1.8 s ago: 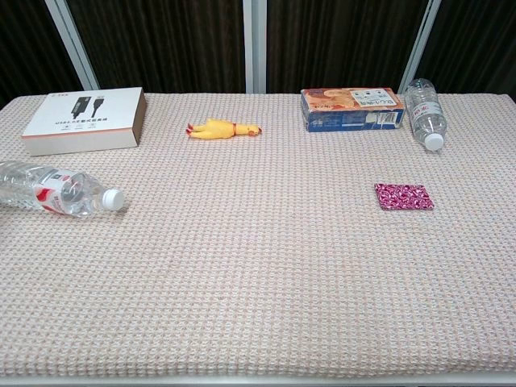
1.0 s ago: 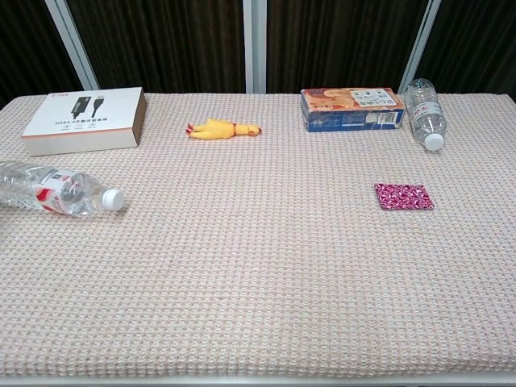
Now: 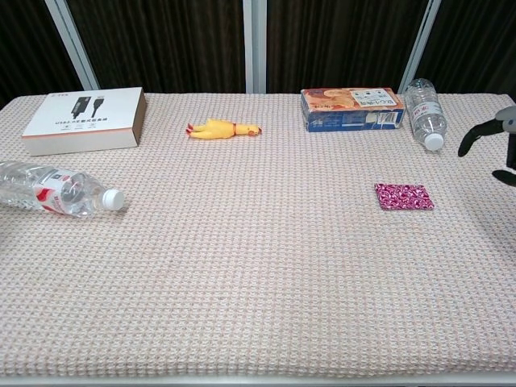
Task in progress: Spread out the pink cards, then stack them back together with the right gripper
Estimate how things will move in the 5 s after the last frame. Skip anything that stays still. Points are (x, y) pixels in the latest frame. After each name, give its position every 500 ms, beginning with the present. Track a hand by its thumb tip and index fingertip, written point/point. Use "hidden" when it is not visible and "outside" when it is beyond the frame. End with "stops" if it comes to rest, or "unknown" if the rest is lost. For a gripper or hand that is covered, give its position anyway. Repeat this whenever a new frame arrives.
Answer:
pink patterned card: (404, 197) (404, 197) (404, 197) (404, 197) (405, 198) (407, 202) (408, 207) (409, 209) (410, 208) (409, 209) (409, 213)
right robot hand: (493, 173)/(461, 155) (464, 199)/(437, 185) (447, 195)/(422, 183) (433, 195)/(410, 184) (428, 201)/(406, 191) (433, 207)/(410, 197) (436, 214)/(412, 206) (435, 212)/(411, 204) (431, 203)/(405, 190) (431, 208)/(405, 194) (432, 215)/(406, 202)

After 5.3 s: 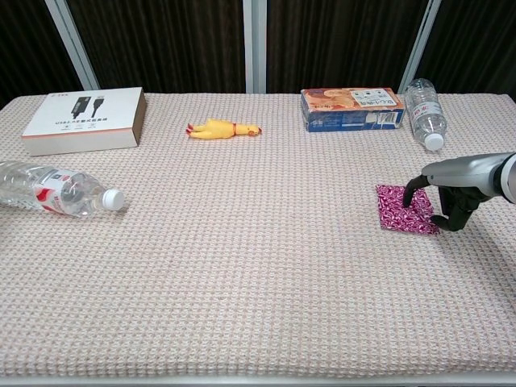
pink patterned card: (409, 218) (410, 227) (410, 235) (410, 247) stops
right robot hand: (432, 219)/(406, 206) (432, 227)/(405, 215) (432, 234)/(405, 223) (430, 239)/(406, 230) (450, 223)/(425, 216) (478, 210)/(454, 204) (465, 208)/(441, 199) (452, 206)/(430, 198) (458, 206)/(440, 203) (464, 215)/(448, 215) (455, 220)/(440, 220)

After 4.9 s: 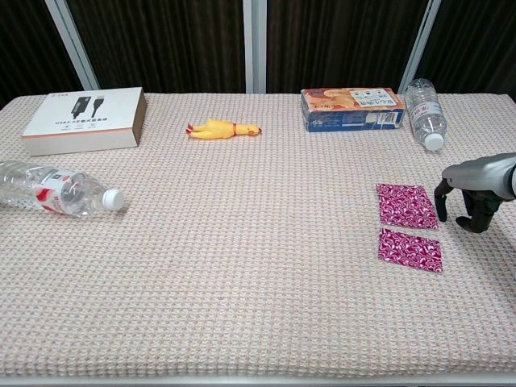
pink patterned card: (407, 212) (397, 212) (378, 210) (361, 207) (348, 206) (342, 206) stops
right robot hand: (458, 219)/(443, 220) (443, 222)/(430, 222) (422, 219)/(409, 219) (404, 216)/(390, 215) (393, 212)/(379, 211) (400, 199)/(382, 189) (434, 191)/(407, 156) (429, 207)/(405, 171) (418, 209)/(397, 175) (417, 213)/(397, 179) (417, 215)/(398, 182)

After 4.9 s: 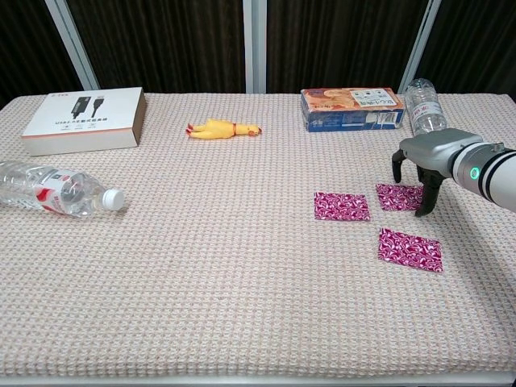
pink patterned card: (405, 198) (406, 199) (406, 199) (406, 201) (406, 192) (427, 193) (432, 227) (427, 239) (417, 243) (414, 246) (410, 247)
right robot hand: (417, 214)/(397, 181) (417, 215)/(400, 185) (418, 216)/(400, 185) (420, 216)/(402, 187) (420, 207)/(402, 177) (443, 214)/(428, 177) (448, 249)/(433, 210) (443, 260)/(428, 221) (431, 265)/(417, 226) (427, 267)/(414, 228) (423, 268)/(410, 230)

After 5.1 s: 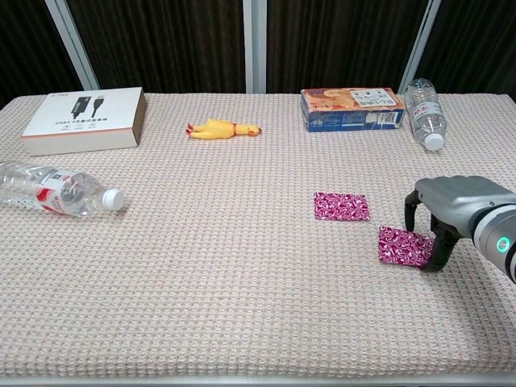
right robot hand: (422, 268)/(410, 231) (415, 270)/(408, 230) (413, 263)/(407, 223) (401, 227)/(395, 186) (369, 216)/(362, 177) (342, 218)/(336, 181) (341, 224)/(336, 190) (347, 226)/(338, 193) (352, 215)/(342, 184) (350, 223)/(339, 190) (351, 226)/(340, 194)

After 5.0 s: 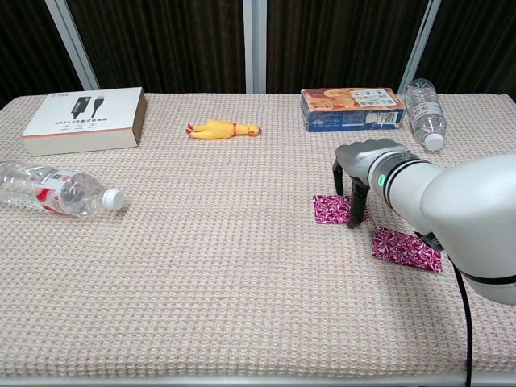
pink patterned card: (341, 209) (344, 200) (379, 207) (412, 221) (422, 234) (417, 241) (412, 243) (410, 244) (410, 244) (407, 245) (406, 247)
right robot hand: (351, 226)/(340, 194) (355, 217)/(344, 185) (388, 228)/(381, 190) (423, 244)/(415, 204) (432, 257)/(426, 217) (425, 263)/(419, 224) (421, 266)/(416, 227) (419, 266)/(414, 228) (418, 266)/(414, 228) (414, 267)/(413, 228) (399, 253)/(404, 214)

